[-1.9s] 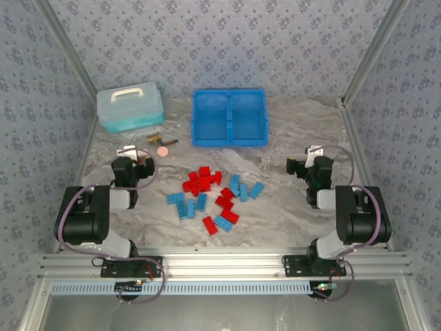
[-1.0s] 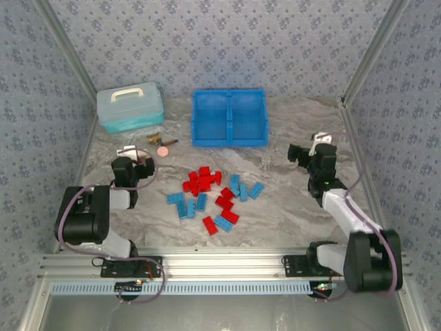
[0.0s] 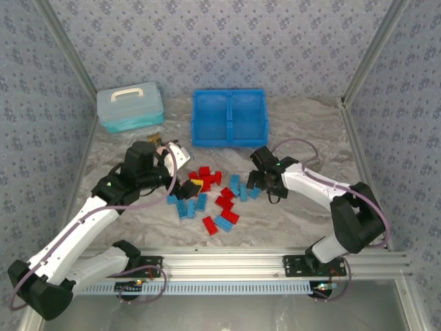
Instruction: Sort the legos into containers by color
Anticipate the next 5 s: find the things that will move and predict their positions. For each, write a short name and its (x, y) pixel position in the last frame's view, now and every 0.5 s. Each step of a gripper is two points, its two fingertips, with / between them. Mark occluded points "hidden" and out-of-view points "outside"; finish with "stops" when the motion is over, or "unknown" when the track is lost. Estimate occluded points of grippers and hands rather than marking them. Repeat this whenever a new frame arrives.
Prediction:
blue lego brick: (256, 190) hidden hidden hidden hidden hidden (245, 126) stops
robot's left gripper: (186, 160)/(201, 181) (186, 175)/(198, 198) (181, 174)/(194, 198) (179, 174)/(192, 198) (178, 174)/(192, 199) (178, 174)/(191, 199) (177, 174)/(190, 199) (180, 177)/(192, 202) stops
robot's right gripper: (255, 185)/(277, 191) (252, 189)/(262, 193) (259, 171)/(265, 173) (247, 112)/(253, 112) (245, 121)/(250, 121) (241, 112)/(252, 113) (244, 140)/(257, 139) (236, 195)/(251, 192) (236, 194)/(245, 193) (238, 201)/(250, 200) (242, 195)/(248, 195)

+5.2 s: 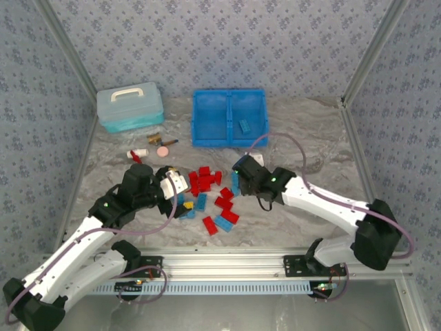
blue lego brick: hidden hidden hidden (245, 119) (245, 119) (245, 119) (245, 119) (245, 119) (247, 122) (253, 131) hidden
blue lego brick: (236, 179) (236, 179) (236, 179) (236, 179) (236, 179) (237, 179) (237, 179) hidden (243, 119) stops
robot's left gripper: (179, 177)/(191, 202) (174, 173)/(188, 198) stops
robot's right gripper: (246, 182)/(252, 182) (246, 118)/(251, 118) (243, 120)/(249, 120) (248, 118)/(259, 118) (231, 166)/(246, 163) (232, 177)/(240, 176) (234, 176)/(240, 175) (242, 122)/(248, 121) (245, 104)/(252, 103) (246, 106)/(256, 104) (239, 154)/(250, 151)

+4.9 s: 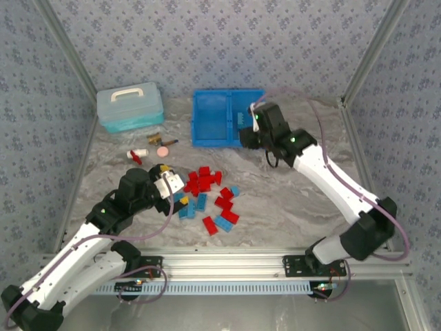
small blue lego brick: (234, 191) hidden hidden hidden hidden (248, 120) hidden (253, 123) stops
small red lego brick: (227, 194) (227, 194) (216, 192) (216, 192) (216, 192) (216, 192) (216, 192) hidden hidden hidden (216, 190)
robot's left gripper: (171, 172)/(186, 196) (172, 173)/(187, 197) (172, 173)/(187, 197) (172, 173)/(187, 197) (171, 173)/(186, 197) (169, 171)/(185, 194) (170, 158)/(192, 160) (210, 205)/(232, 203) (215, 205)/(235, 198) (218, 204)/(225, 201) (223, 166)/(231, 164)
robot's right gripper: (244, 134)/(255, 133) (232, 193)/(242, 190) (234, 194)/(240, 192) (237, 165)/(242, 164) (244, 102)/(249, 101) (245, 108)/(253, 107) (245, 146)/(261, 141) (246, 163)/(268, 153) (250, 161)/(274, 153) (251, 159)/(276, 153) (258, 156)/(284, 152)

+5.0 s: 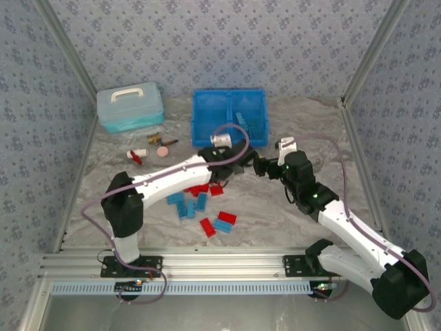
small red lego brick: hidden (218, 177) (218, 177) (218, 177) (218, 177) (218, 177) hidden hidden (207, 123) hidden (205, 131)
robot's left gripper: (223, 165)/(230, 163) (206, 119)/(213, 118) (207, 119)/(220, 117) (209, 166)/(223, 167) (213, 173)/(226, 176) (217, 175)/(224, 177) (221, 151)/(226, 152) (209, 106)/(214, 106) (207, 111)/(217, 110) (211, 118)/(222, 118) (213, 183)/(226, 182)
robot's right gripper: (259, 156)/(284, 152) (261, 155)/(286, 152) (260, 155)/(285, 153) (260, 155)/(285, 153) (260, 155)/(285, 153) (260, 156)/(285, 153) (258, 156)/(282, 153) (246, 166)/(268, 161) (247, 163)/(269, 158) (247, 162)/(270, 157) (250, 160)/(273, 156)

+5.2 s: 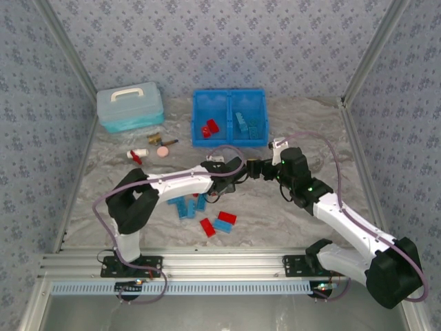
small red lego brick: (216, 190) hidden hidden hidden hidden hidden hidden (214, 121) stops
blue lego brick: (181, 210) (181, 210) (181, 210) (181, 210) (181, 210) (181, 210) (181, 210) (181, 210) (175, 212) (166, 214) (166, 214)
robot's left gripper: (209, 186)/(226, 184) (210, 190)/(225, 187) (213, 191)/(223, 189) (217, 161)/(227, 159) (205, 103)/(215, 100) (206, 108)/(220, 105) (210, 128)/(227, 128) (195, 187)/(212, 191) (196, 206)/(209, 208) (208, 190)/(215, 191) (243, 115)/(250, 115)
robot's right gripper: (250, 160)/(273, 156) (252, 160)/(275, 155) (252, 159)/(276, 155) (254, 158)/(278, 154) (253, 158)/(277, 154) (253, 158)/(277, 154) (253, 158)/(277, 154) (252, 159)/(275, 155) (251, 160)/(275, 155) (253, 159)/(277, 155) (265, 157)/(290, 157)

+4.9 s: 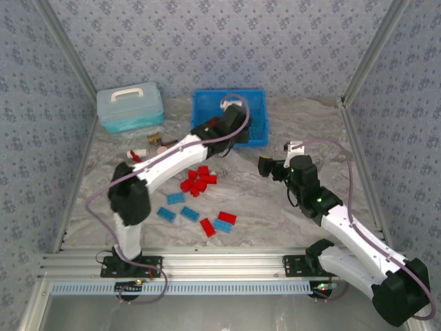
red lego brick: (208, 179) (208, 179) (208, 179) (208, 179) hidden hidden hidden (209, 123) (214, 135) stops
small red lego brick: (195, 191) (195, 191) (195, 191) (195, 191) (194, 193) (190, 200) (189, 205) stops
small red lego brick: (190, 182) (190, 182) (190, 182) (190, 182) (186, 180) (180, 178) (180, 178) (180, 178) (180, 178) (180, 178) hidden
robot's left gripper: (236, 129)/(242, 129) (241, 114)/(251, 113) (228, 104)/(248, 107) (137, 149)/(167, 158) (153, 174)/(177, 188) (159, 173)/(180, 192) (153, 170)/(176, 188) (141, 167)/(167, 179) (140, 168)/(166, 179) (162, 179)/(183, 180) (188, 179)/(206, 182)
robot's right gripper: (263, 157)/(288, 156) (266, 156)/(290, 157) (250, 165)/(274, 160) (212, 186)/(226, 171) (203, 181)/(210, 171) (213, 187)/(217, 182) (212, 160)/(217, 156) (206, 115)/(211, 114) (205, 120)/(216, 117) (229, 147)/(251, 142) (244, 168)/(268, 164)

